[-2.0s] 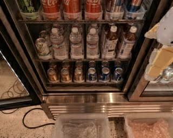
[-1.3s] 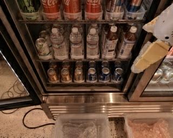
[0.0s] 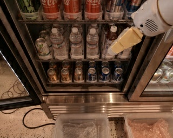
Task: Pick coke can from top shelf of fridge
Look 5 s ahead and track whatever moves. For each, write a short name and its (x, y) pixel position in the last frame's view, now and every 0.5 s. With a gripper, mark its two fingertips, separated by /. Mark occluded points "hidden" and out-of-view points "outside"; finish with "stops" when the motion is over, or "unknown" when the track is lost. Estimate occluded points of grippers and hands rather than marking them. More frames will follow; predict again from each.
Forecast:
robot gripper: (110, 53)/(132, 16) (105, 48)/(131, 16) (95, 44)/(124, 17) (88, 38)/(118, 16) (85, 33)/(115, 14) (83, 29)/(114, 13) (82, 28)/(114, 13) (78, 26)/(109, 14) (75, 23)/(107, 13) (75, 23)/(107, 13) (75, 23)/(107, 12)

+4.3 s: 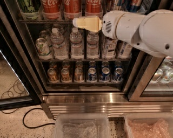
robot gripper: (74, 22)/(106, 13) (75, 23)/(107, 13) (74, 24)/(106, 11) (75, 23)/(105, 7) (77, 23)/(106, 5) (75, 23)/(105, 5) (74, 22)/(104, 4) (75, 21)/(102, 4) (76, 22)/(102, 4) (81, 21)/(107, 3) (86, 16)/(106, 3)

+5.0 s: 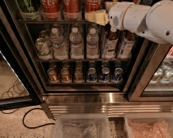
robot gripper: (86, 16)/(106, 3) (85, 14)/(105, 1) (84, 12)/(104, 0) (82, 13)/(102, 1) (82, 12)/(101, 2) (82, 12)/(101, 2) (83, 11)/(101, 1) (84, 10)/(101, 1) (85, 8)/(101, 0) stops

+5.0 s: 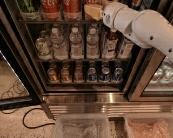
red Coca-Cola can: (94, 6) (94, 6) (94, 6) (94, 6) (94, 6) (93, 6) (93, 5) (91, 2) (90, 1) (88, 2) (84, 5)
robot gripper: (85, 8)/(101, 0) (85, 7)/(101, 0) (85, 7)/(101, 0) (85, 7)/(101, 1) (85, 8)/(101, 1) (85, 8)/(101, 1) (84, 7)/(101, 0) (83, 4)/(99, 0) (82, 2)/(98, 0) (80, 3)/(96, 0) (75, 7)/(91, 1)

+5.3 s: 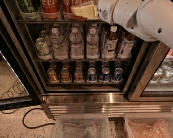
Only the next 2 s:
red Coca-Cola can: (81, 7) (81, 7) (82, 7) (82, 8) (82, 10)
robot gripper: (72, 10)/(88, 1) (73, 10)/(89, 1) (73, 10)/(89, 1) (74, 11)/(90, 2) (74, 14)/(90, 4)

